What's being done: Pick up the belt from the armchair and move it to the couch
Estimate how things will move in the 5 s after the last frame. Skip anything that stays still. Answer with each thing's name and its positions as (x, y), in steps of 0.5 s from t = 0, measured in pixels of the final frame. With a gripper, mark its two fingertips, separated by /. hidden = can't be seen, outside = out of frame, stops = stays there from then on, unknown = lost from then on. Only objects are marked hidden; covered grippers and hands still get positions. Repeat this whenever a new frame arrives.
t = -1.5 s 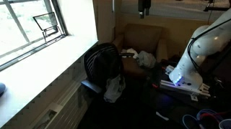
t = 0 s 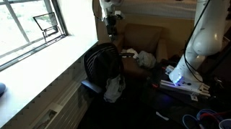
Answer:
dark brown belt: (119, 82) (119, 82) (119, 82) (119, 82) (119, 82) (119, 82) (119, 82) (119, 82) (120, 81) (121, 74) (122, 73)
gripper: (116, 41)/(113, 41) (121, 62)/(115, 65) (121, 64)/(114, 68) (122, 73)/(114, 78) (119, 72)/(112, 77) (117, 71)/(109, 76) (113, 69)/(105, 72) (113, 71)/(107, 73) (111, 73)/(109, 74) (110, 67)/(110, 67) (112, 61)/(111, 61)

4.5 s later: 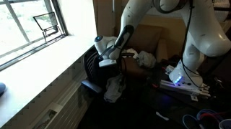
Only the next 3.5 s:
dark brown belt: (121, 75) (122, 73) (123, 71) (128, 66) (139, 62) (147, 54) (155, 46) (161, 39)
gripper: (111, 68)/(110, 68) (111, 61)/(111, 61) (113, 57)/(112, 57) (125, 47)/(124, 47) (136, 45)/(136, 45) (149, 33)/(149, 33) (160, 28)/(159, 27) (171, 21)/(171, 21)

